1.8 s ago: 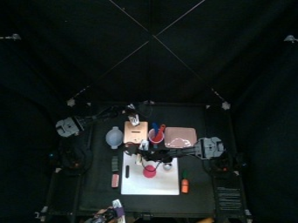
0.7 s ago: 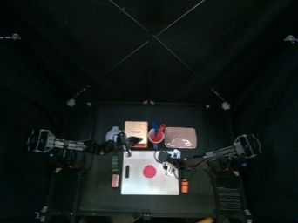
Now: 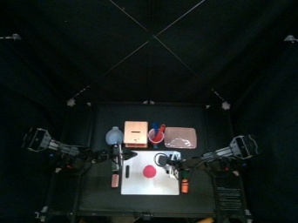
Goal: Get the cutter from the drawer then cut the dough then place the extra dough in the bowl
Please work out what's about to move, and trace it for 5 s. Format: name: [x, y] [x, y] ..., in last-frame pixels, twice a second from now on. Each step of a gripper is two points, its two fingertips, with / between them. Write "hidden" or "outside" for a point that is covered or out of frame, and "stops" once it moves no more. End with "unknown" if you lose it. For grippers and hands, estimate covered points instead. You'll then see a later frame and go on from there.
small metal dough cutter: [168, 166] [167, 166] hidden hidden hidden hidden hidden [150, 171] stops
left gripper: [137, 155]/[137, 154] [136, 162]/[136, 161] [136, 164]/[136, 163] [131, 162]/[131, 162] [130, 162]/[130, 161] [130, 161]/[130, 160] [129, 161]/[129, 160] [129, 160]/[129, 159] [132, 160]/[132, 159] [137, 165]/[137, 161] [142, 167]/[142, 162]
right gripper: [167, 170]/[169, 162] [166, 169]/[168, 163] [157, 169]/[158, 163] [151, 173]/[152, 167] [150, 173]/[151, 167] [150, 174]/[150, 168] [149, 174]/[150, 168] [149, 175]/[150, 167] [151, 174]/[153, 164] [156, 175]/[155, 163] [157, 172]/[154, 161]

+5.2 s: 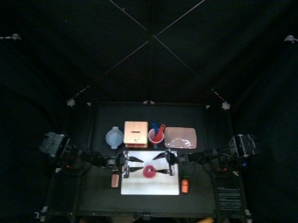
left gripper: [143, 168]/[143, 162] [145, 173]/[146, 166] [145, 173]/[147, 166] [146, 173]/[147, 167] stops
right gripper: [156, 170]/[153, 159] [153, 178]/[154, 166] [153, 178]/[153, 166] [152, 177]/[153, 166] [152, 175]/[153, 167] [152, 174]/[153, 167] stops

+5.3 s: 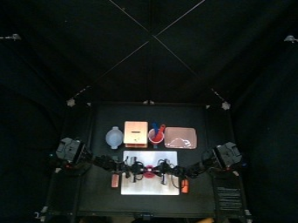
right gripper: [152, 171]/[152, 169] [152, 172]/[152, 169] [151, 172]/[151, 169] [151, 172]/[151, 169] [151, 172]/[151, 169] [151, 172]/[151, 169] [151, 172]/[151, 169] [152, 173]/[152, 170] [152, 176]/[152, 170] stops

